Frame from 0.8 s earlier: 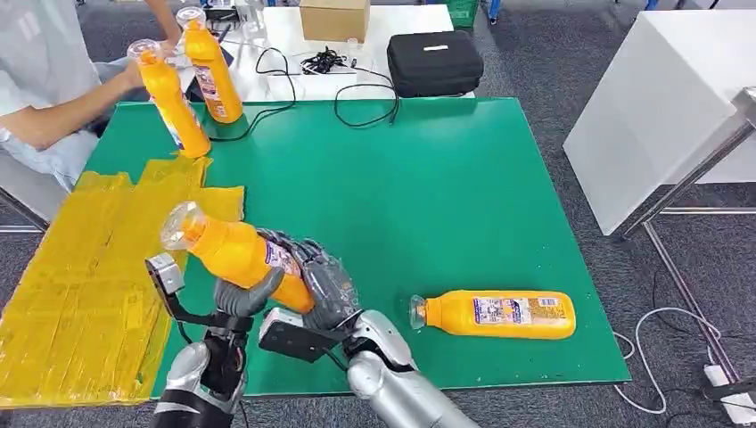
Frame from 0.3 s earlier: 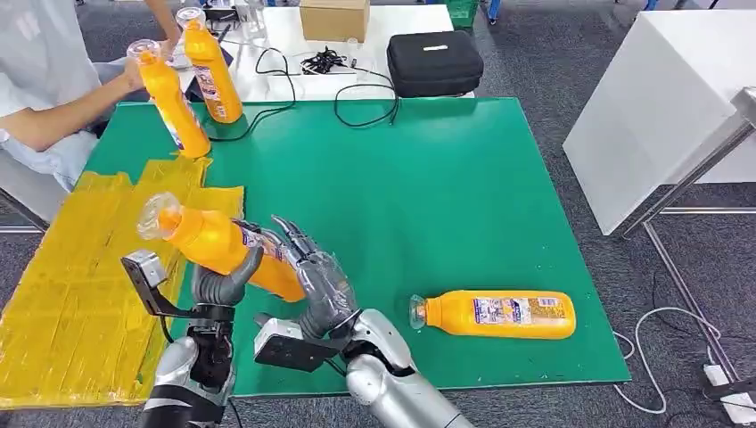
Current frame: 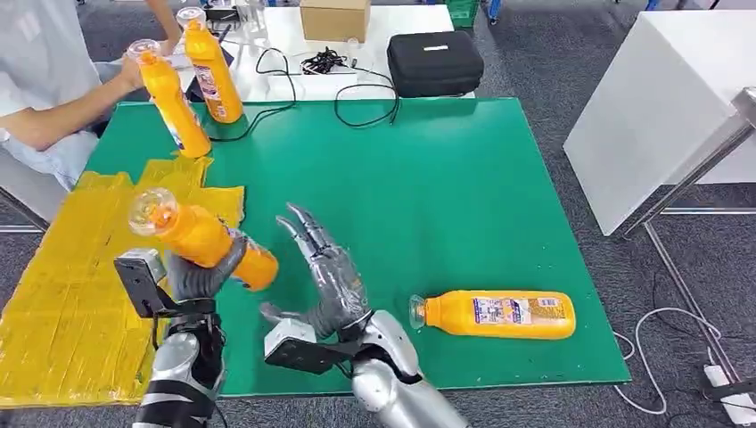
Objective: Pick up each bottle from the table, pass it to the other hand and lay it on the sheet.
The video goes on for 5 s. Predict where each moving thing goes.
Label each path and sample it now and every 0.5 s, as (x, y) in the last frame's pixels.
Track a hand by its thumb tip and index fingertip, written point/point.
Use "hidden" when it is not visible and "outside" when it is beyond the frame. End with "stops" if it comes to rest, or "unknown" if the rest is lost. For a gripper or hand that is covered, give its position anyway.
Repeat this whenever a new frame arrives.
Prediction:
orange juice bottle: (207, 241) (150, 219) (180, 236) (210, 224) (232, 205) (249, 182) (265, 161) (256, 169) (232, 168) (200, 132) (168, 96)
orange juice bottle: (496, 313) (496, 313) (496, 313) (496, 313) (496, 313) (496, 313) (496, 313) (496, 313) (493, 308) (482, 294) (471, 279)
left robot hand: (242, 239)/(217, 221) (180, 232)/(163, 184) (196, 246)/(195, 207) (199, 255)/(194, 208) (201, 255)/(181, 203) (202, 249)/(159, 195) (206, 242)/(145, 186) (213, 240)/(153, 183) (218, 239)/(159, 183) (223, 237)/(165, 183) (228, 236)/(171, 182)
right robot hand: (262, 309)/(278, 218) (347, 271)/(410, 182) (395, 270)/(464, 188) (405, 274)/(470, 195) (436, 291)/(482, 214) (483, 317)/(497, 241) (533, 336)/(523, 262) (557, 330)/(550, 262) (546, 325)/(538, 263) (516, 313)/(513, 259) (486, 301)/(488, 255)
human hand on the left: (149, 58)/(167, 58) (149, 58)/(167, 58) (148, 57)/(167, 58) (149, 57)/(169, 57) (162, 76)/(183, 79) (183, 109)/(205, 116) (202, 129)/(225, 139) (199, 127)/(222, 135) (195, 145)/(201, 171) (180, 130)/(188, 150) (164, 114)/(176, 129)

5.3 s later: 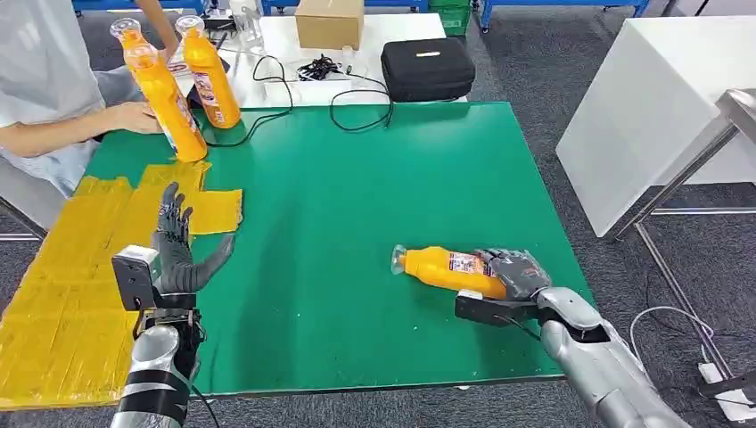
orange juice bottle: (464, 271) (436, 229) (422, 197) (334, 213) (294, 235) (254, 257) (250, 257) (249, 257) (230, 245) (199, 233) (195, 231)
left robot hand: (230, 235)/(175, 182) (251, 248)/(204, 193) (294, 263)/(262, 198) (327, 271)/(309, 201) (309, 276)/(294, 207) (291, 280)/(280, 213) (286, 279)/(274, 232) (286, 278)/(270, 235) (269, 261)/(245, 226) (231, 243)/(204, 210) (210, 245)/(197, 201)
right robot hand: (468, 294)/(472, 253) (440, 263)/(456, 222) (422, 249)/(444, 200) (343, 267)/(358, 215) (311, 287)/(318, 230) (280, 306)/(279, 245) (276, 306)/(275, 245) (275, 306)/(274, 245) (278, 304)/(288, 222) (318, 285)/(362, 188) (369, 265)/(432, 173)
human hand on the left: (155, 105)/(169, 116) (133, 55)/(150, 59) (148, 67)/(167, 68) stops
human hand on the right: (161, 57)/(168, 65) (162, 52)/(170, 60) (161, 50)/(171, 58) outside outside outside (132, 11)/(145, 4) (138, 9)/(156, 4) (138, 16)/(156, 10) (98, 19)/(115, 12) (41, 17)/(58, 6)

